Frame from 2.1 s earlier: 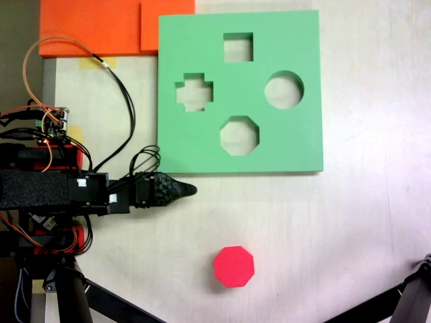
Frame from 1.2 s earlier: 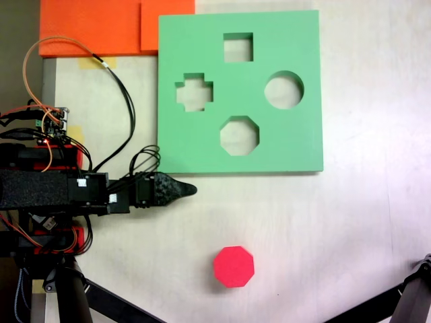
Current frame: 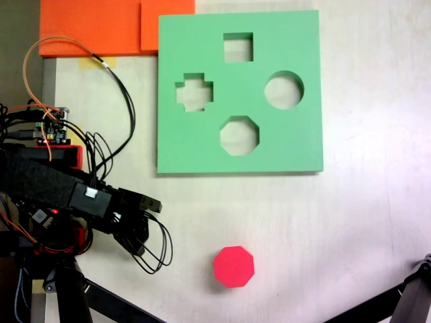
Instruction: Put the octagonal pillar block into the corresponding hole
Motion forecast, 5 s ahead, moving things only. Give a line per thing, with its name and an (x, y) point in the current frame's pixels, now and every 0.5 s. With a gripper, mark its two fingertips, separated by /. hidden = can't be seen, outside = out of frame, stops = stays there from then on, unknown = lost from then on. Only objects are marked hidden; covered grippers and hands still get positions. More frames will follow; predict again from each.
black robot gripper: (155, 210)/(140, 253) (164, 217)/(149, 270) (181, 226)/(168, 285) (204, 236)/(195, 298) (221, 243)/(213, 307) (230, 239)/(224, 303) (233, 235)/(225, 298) (234, 238)/(222, 300) (238, 243)/(221, 303) (245, 243)/(229, 303) (246, 242)/(233, 302)

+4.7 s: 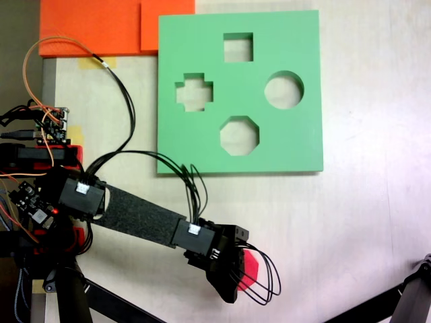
red octagonal pillar block: (238, 269) (238, 270) (239, 270) (243, 272) (244, 276) (235, 275) (240, 246) (252, 196) (244, 156) (238, 141) (238, 133)
black robot gripper: (246, 241)/(232, 301) (247, 242)/(233, 303) (247, 243)/(235, 303) (251, 248)/(240, 301) (250, 252)/(240, 302) (238, 249)/(225, 298) (237, 220)/(225, 268) (243, 170)/(236, 218) (232, 131)/(230, 180) (226, 117)/(225, 165) (227, 109)/(226, 157)

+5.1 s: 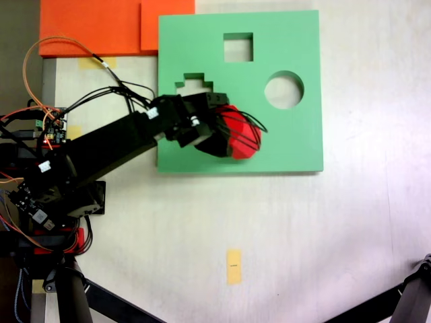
black robot gripper: (228, 108)/(227, 155) (232, 105)/(229, 153) (230, 100)/(227, 147) (230, 101)/(225, 149) (233, 104)/(224, 150) (236, 106)/(226, 152) (241, 109)/(231, 155) (239, 106)/(229, 153) (230, 105)/(221, 151) (221, 105)/(215, 151) (221, 106)/(218, 152)

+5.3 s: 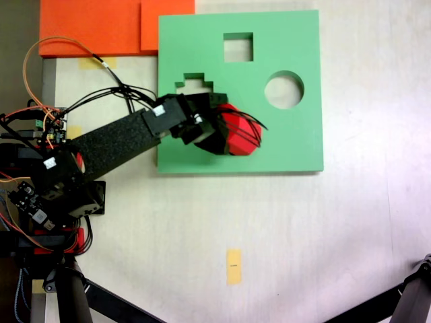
red octagonal pillar block: (238, 129) (240, 130) (243, 130) (245, 131) (242, 131) (234, 129) (227, 128) (221, 127) (222, 131) (223, 137) (225, 139)
black robot gripper: (226, 106)/(224, 153) (230, 107)/(229, 154) (230, 107)/(233, 154) (230, 106)/(236, 155) (228, 106)/(233, 154) (216, 105)/(225, 154) (212, 104)/(221, 151) (209, 102)/(218, 149) (213, 105)/(223, 152) (216, 111)/(226, 158) (215, 112)/(228, 159)

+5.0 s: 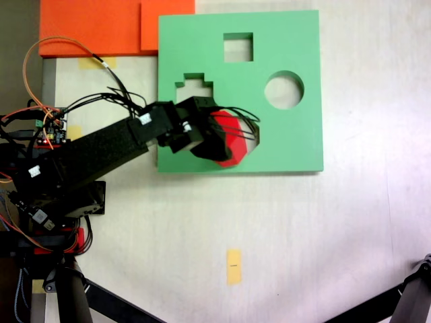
red octagonal pillar block: (225, 139) (233, 132) (238, 127) (238, 125) (238, 125) (238, 128) (238, 130) stops
black robot gripper: (215, 112)/(228, 159) (222, 105)/(236, 150) (226, 99)/(241, 144) (228, 97)/(241, 143) (230, 99)/(240, 145) (233, 102)/(238, 149) (235, 103)/(235, 155) (235, 100)/(230, 166) (234, 92)/(230, 161) (220, 132)/(217, 177) (206, 171)/(205, 192)

